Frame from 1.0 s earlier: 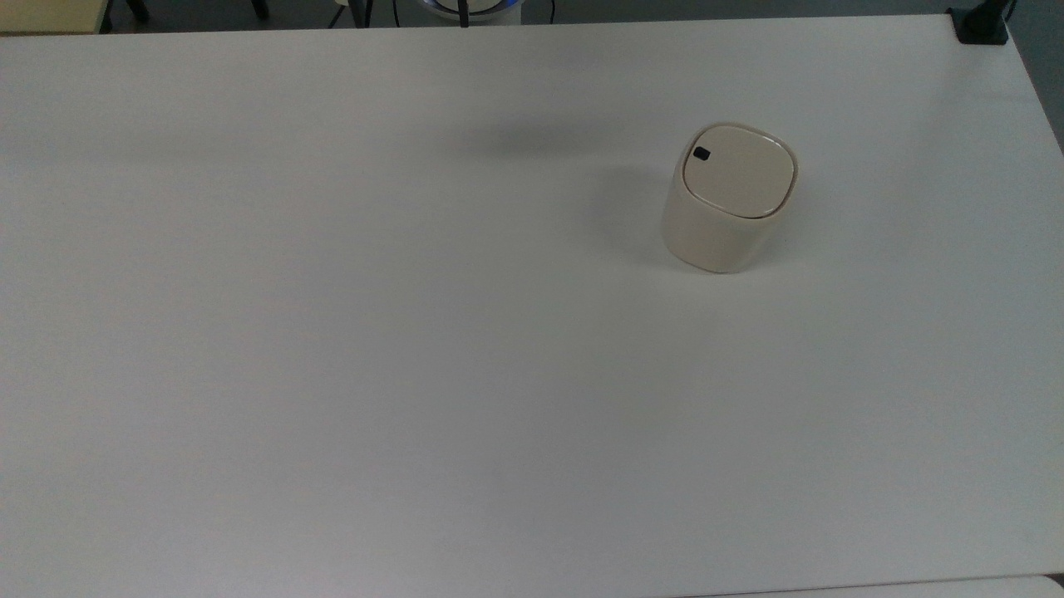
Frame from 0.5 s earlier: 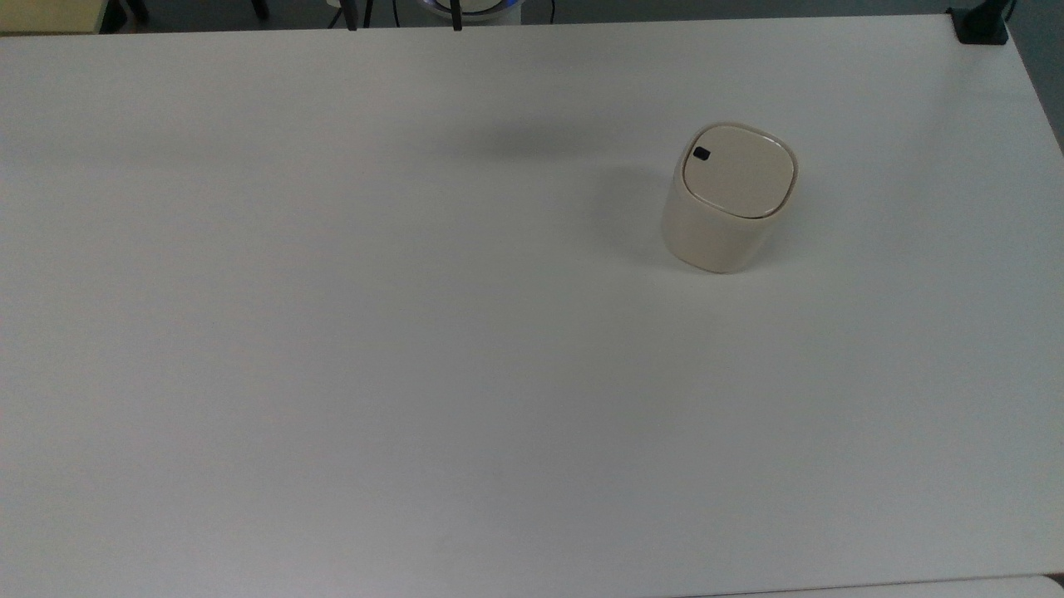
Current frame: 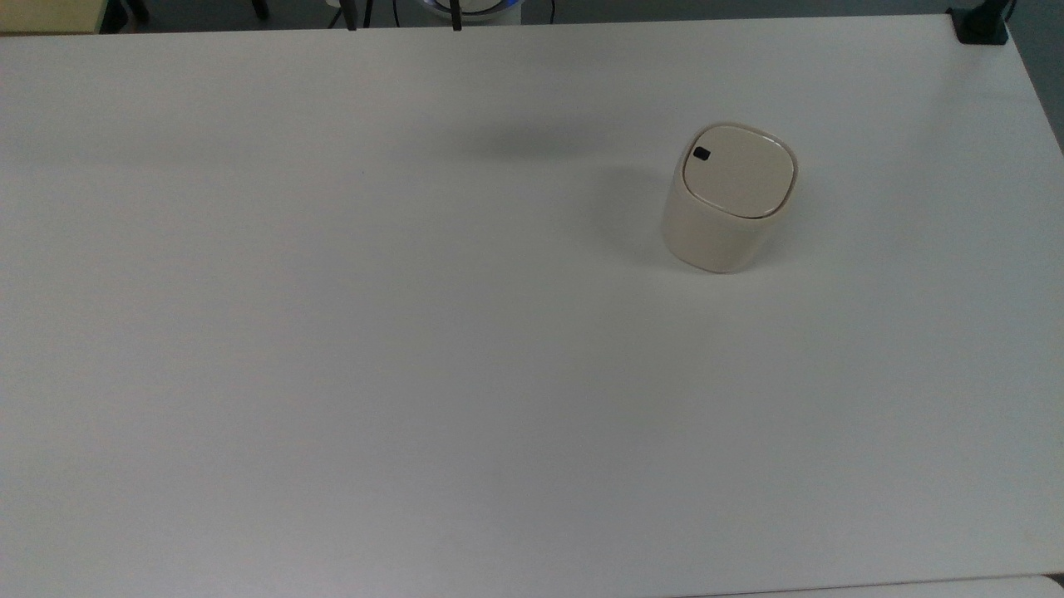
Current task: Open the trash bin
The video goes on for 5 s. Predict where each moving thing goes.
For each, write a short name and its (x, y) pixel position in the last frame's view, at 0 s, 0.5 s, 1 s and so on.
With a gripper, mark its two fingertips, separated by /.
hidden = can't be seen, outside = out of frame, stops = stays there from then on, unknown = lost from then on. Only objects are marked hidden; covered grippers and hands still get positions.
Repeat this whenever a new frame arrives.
beige trash bin lid: (740, 171) (740, 171) (740, 171) (740, 171) (740, 171) (740, 171) (740, 171) (740, 173) (782, 163) stops
gripper: (364, 21)/(456, 24) (388, 31)/(428, 32) (408, 35)/(409, 35) (460, 61)/(461, 61) (606, 73)/(607, 73) (699, 111)/(700, 110) (706, 148)/(707, 147) (706, 152)/(707, 152) (675, 128)/(677, 128) (489, 67)/(502, 67) (389, 32)/(444, 39)

